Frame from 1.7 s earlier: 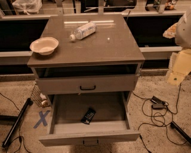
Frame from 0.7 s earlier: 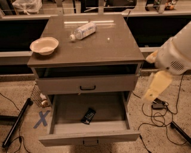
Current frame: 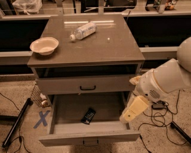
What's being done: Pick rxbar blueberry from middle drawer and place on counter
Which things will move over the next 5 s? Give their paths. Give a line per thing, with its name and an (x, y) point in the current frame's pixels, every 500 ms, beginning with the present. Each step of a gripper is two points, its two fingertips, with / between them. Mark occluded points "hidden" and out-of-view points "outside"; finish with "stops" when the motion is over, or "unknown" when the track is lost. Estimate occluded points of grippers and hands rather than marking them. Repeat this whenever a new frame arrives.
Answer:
robot gripper with yellow fingers: (122, 121)/(130, 81) (114, 124)/(122, 90) (102, 135)/(111, 101) (99, 130)/(107, 97) (93, 129)/(103, 98) (87, 129)/(99, 101) (86, 127)/(100, 102) (86, 125)/(101, 103) (84, 124)/(100, 102) (82, 123)/(98, 101) (81, 125)/(96, 102)

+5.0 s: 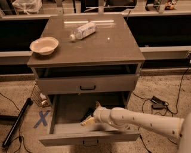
dark blue snack bar: (88, 116) (88, 116) (88, 116) (88, 116) (88, 117) (88, 117) (89, 116) (91, 114) (96, 110) (97, 103) (99, 99)
robot gripper with yellow fingers: (81, 125)/(96, 102) (80, 126)/(94, 103) (79, 127)/(93, 104) (80, 124)/(90, 107) (80, 122)/(88, 109) (81, 121)/(87, 110) (81, 120)/(86, 109) (83, 117)/(88, 106) (87, 113)/(93, 101) (88, 106)/(93, 94) (90, 102)/(94, 90)

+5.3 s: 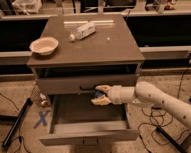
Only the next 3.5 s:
dark blue snack bar: (100, 97) (103, 82) (101, 65) (98, 47) (97, 40) (98, 38) (104, 43) (108, 46)
robot gripper with yellow fingers: (92, 101)/(95, 88) (94, 88)/(97, 73) (93, 71)/(94, 55) (89, 53)/(90, 36) (88, 45)/(90, 30) (90, 43)/(92, 30) (96, 46)/(99, 36) (99, 49)/(103, 39)

